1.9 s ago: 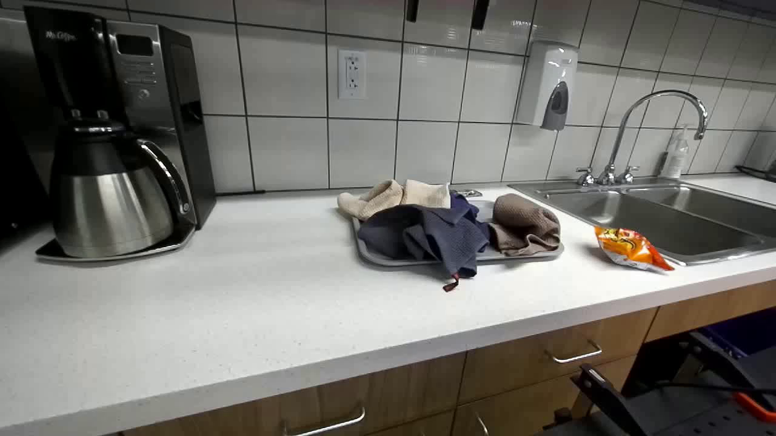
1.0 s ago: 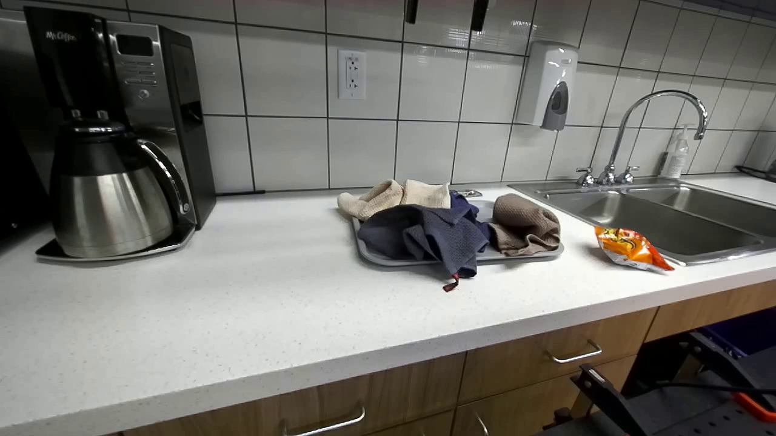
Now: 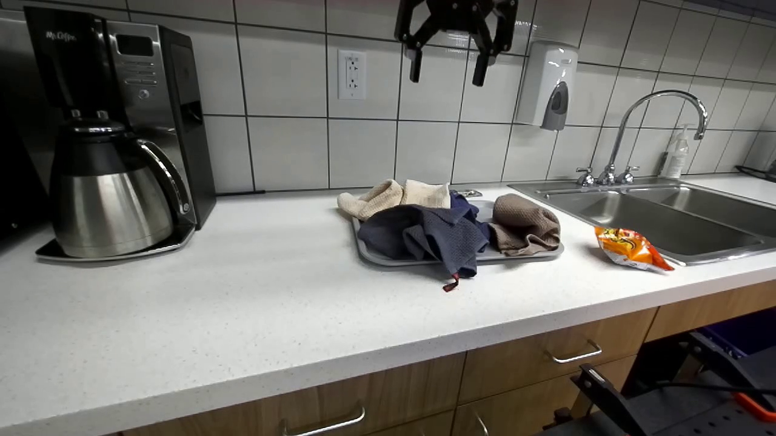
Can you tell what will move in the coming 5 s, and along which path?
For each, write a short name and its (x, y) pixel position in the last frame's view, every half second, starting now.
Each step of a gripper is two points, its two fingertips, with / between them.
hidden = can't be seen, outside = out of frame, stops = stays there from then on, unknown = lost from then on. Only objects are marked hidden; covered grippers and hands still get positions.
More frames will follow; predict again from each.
dark grey towel: (424, 239) (424, 239) (424, 239) (424, 239) (424, 239) (424, 239) (424, 240) (424, 242) (421, 233) (418, 224) (405, 203)
gripper: (473, 84)/(417, 81) (476, 117)/(420, 117) (476, 150)/(423, 152) (467, 174)/(414, 176) (461, 197)/(409, 199) (467, 214)/(417, 216) (461, 231)/(413, 233) (453, 243)/(408, 244) (434, 244)/(416, 244) (423, 220)/(417, 220) (423, 179)/(417, 179)

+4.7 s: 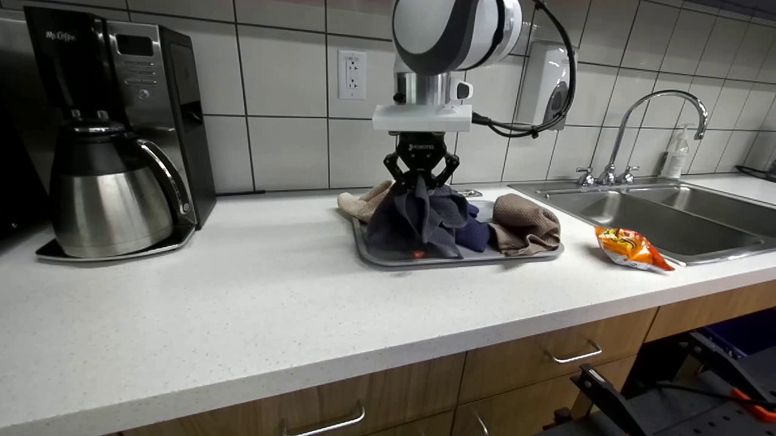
dark grey towel: (417, 222) (400, 194) (382, 166) (335, 166) (290, 185) (262, 210) (255, 230) (253, 248) (257, 266) stops
gripper: (423, 207)/(418, 206) (419, 169)/(413, 169) (392, 155)/(385, 155) (347, 153)/(339, 153) (300, 168)/(292, 169) (273, 194)/(264, 195) (265, 216)/(257, 217) (265, 232)/(257, 233) (278, 222)/(243, 228) (299, 182)/(240, 188) (332, 157)/(276, 162)

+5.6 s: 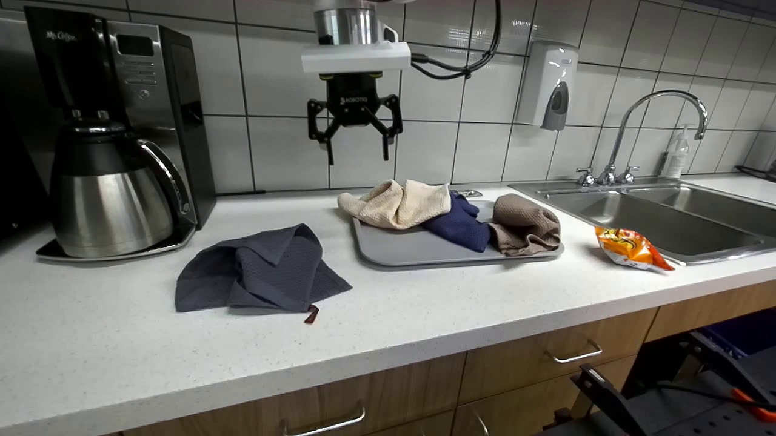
cream towel: (395, 205) (395, 205) (395, 205) (395, 205) (395, 205) (394, 206) (392, 206) (389, 207) (383, 203) (374, 196) (365, 188)
gripper: (383, 158)/(334, 163) (410, 162)/(366, 166) (419, 174)/(377, 179) (416, 184)/(376, 189) (413, 188)/(375, 193) (411, 194)/(375, 198) (404, 203)/(378, 206) (393, 205)/(389, 205) (390, 196)/(388, 196) (382, 178)/(380, 178) (368, 162)/(366, 162)

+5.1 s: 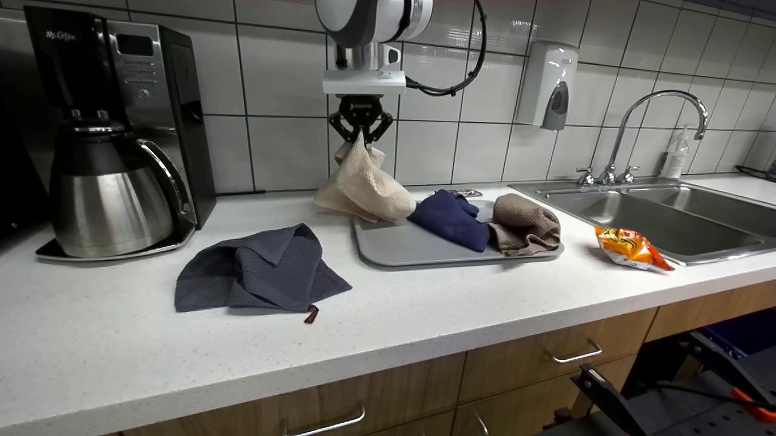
cream towel: (363, 187) (346, 186) (325, 187) (310, 193) (305, 199) (303, 213) stops
gripper: (364, 159)/(362, 159) (345, 152)/(343, 152) (320, 150)/(318, 150) (299, 156)/(297, 156) (297, 169)/(295, 170) (301, 169)/(288, 170) (318, 161)/(281, 164) (336, 157)/(296, 160) (360, 157)/(321, 160) (382, 158)/(343, 161) (410, 164)/(372, 167)

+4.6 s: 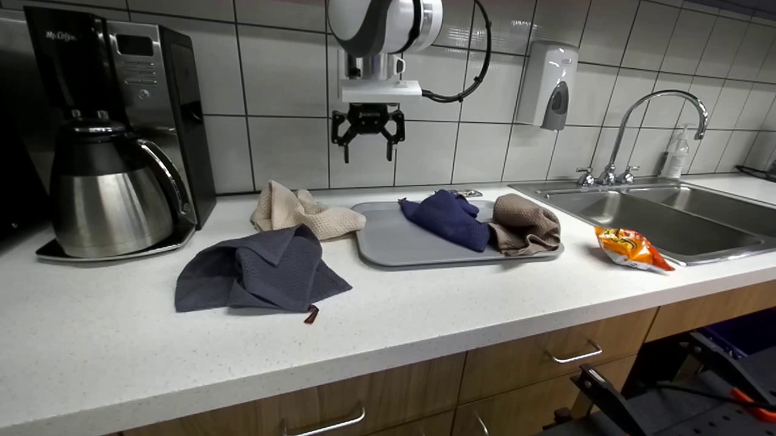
gripper: (387, 159)/(349, 162) (416, 166)/(378, 169) (445, 175)/(407, 179) (459, 181)/(422, 186) (469, 191)/(432, 196) (471, 201)/(434, 206) (463, 203)/(427, 207) (458, 208)/(428, 212) (447, 212)/(438, 213) (445, 205)/(441, 205) (456, 191)/(452, 191)

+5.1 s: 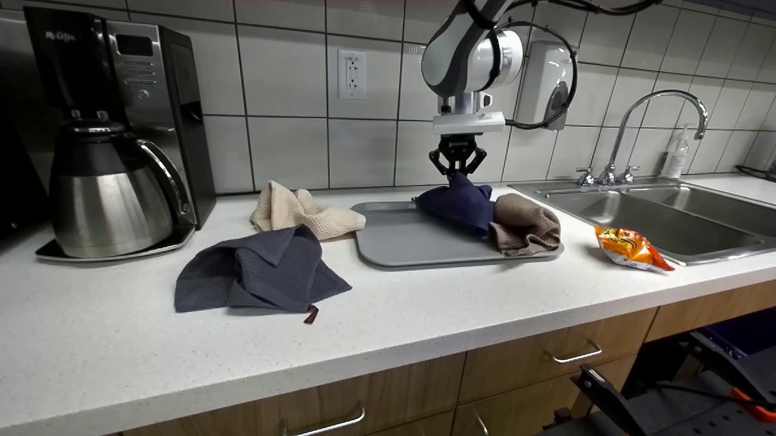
navy blue towel: (460, 206) (480, 200) (495, 198) (511, 195) (504, 188) (488, 174) (488, 168) (489, 162) (507, 163) (527, 165) (540, 168)
gripper: (459, 190)/(454, 190) (482, 183)/(478, 183) (505, 181)/(500, 181) (521, 179)/(517, 179) (513, 173)/(509, 173) (491, 157)/(487, 157) (485, 145)/(481, 145) (492, 144)/(488, 144) (511, 145)/(507, 145) (531, 146)/(526, 146) (543, 151)/(538, 151)

